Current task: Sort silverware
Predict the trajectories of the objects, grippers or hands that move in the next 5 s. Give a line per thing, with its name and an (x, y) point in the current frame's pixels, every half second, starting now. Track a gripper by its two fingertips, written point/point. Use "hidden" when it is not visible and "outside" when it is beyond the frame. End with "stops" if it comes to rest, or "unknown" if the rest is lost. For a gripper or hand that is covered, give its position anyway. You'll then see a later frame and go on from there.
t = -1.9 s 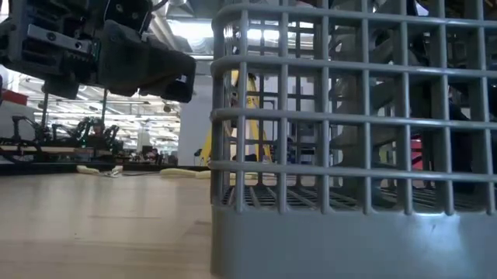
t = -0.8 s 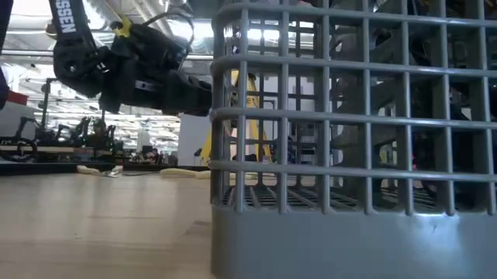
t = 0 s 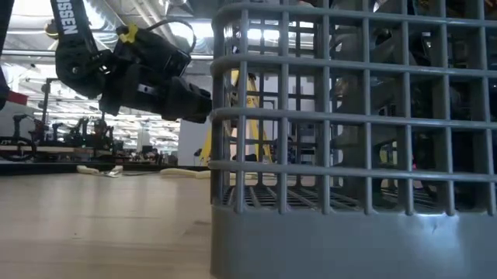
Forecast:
left gripper: (235, 112)/(219, 116) (235, 112)/(219, 116) (234, 111)/(218, 116) (232, 109)/(217, 115) (231, 109)/(218, 114) (231, 109)/(219, 114) (231, 109)/(221, 113) (231, 109)/(222, 113) (232, 106)/(225, 109) (240, 79)/(231, 86) (258, 33)/(246, 43)

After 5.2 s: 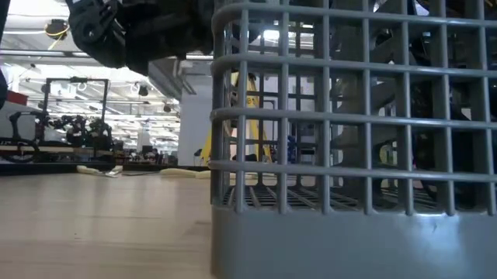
left gripper: (264, 19)/(252, 31) (268, 4)/(256, 14) (268, 4)/(256, 14) (268, 4)/(256, 14) (268, 4)/(256, 14) (259, 1)/(248, 10) outside outside outside outside outside

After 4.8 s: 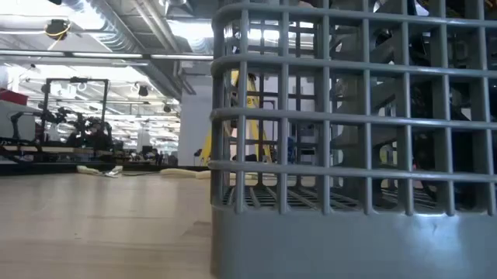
gray plastic cutlery basket: (357, 136) (299, 133) (254, 126) (249, 121) stops
left gripper: outside outside outside outside outside outside outside outside (158, 105)/(149, 110) (151, 143)/(140, 145) (148, 162)/(137, 162)

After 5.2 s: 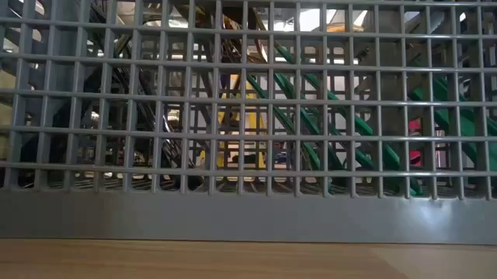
left gripper: (148, 167)/(137, 167) (148, 170)/(138, 170) (146, 170)/(141, 170) (146, 170)/(142, 170) (149, 159)/(145, 159) (175, 114)/(171, 115) (225, 54)/(221, 57) (287, 19)/(283, 22) (307, 12)/(303, 14) (308, 13)/(304, 16) (309, 15)/(305, 17)

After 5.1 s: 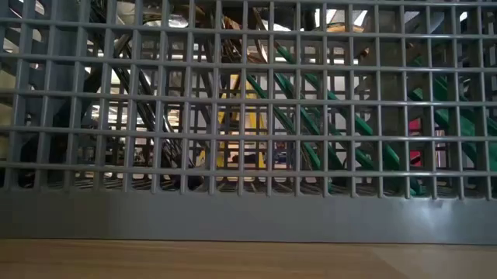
left gripper: (309, 16)/(305, 18) (307, 14)/(302, 17) (305, 13)/(298, 16) (303, 12)/(295, 16) (292, 6)/(284, 10) outside outside outside (184, 37)/(174, 42) (170, 87)/(160, 91) (163, 114)/(152, 117)

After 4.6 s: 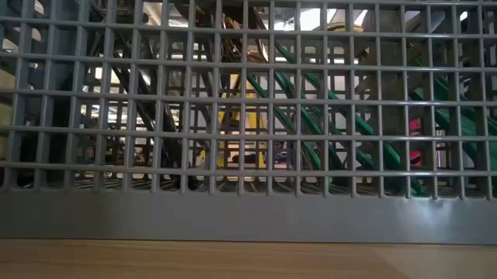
left gripper: (167, 97)/(157, 101) (162, 119)/(151, 121) (157, 141)/(145, 142) (151, 163)/(140, 163) (149, 169)/(141, 169) (148, 168)/(144, 168) (151, 163)/(148, 163) (167, 151)/(163, 151) (198, 124)/(194, 126) (233, 78)/(229, 80) (264, 39)/(260, 41)

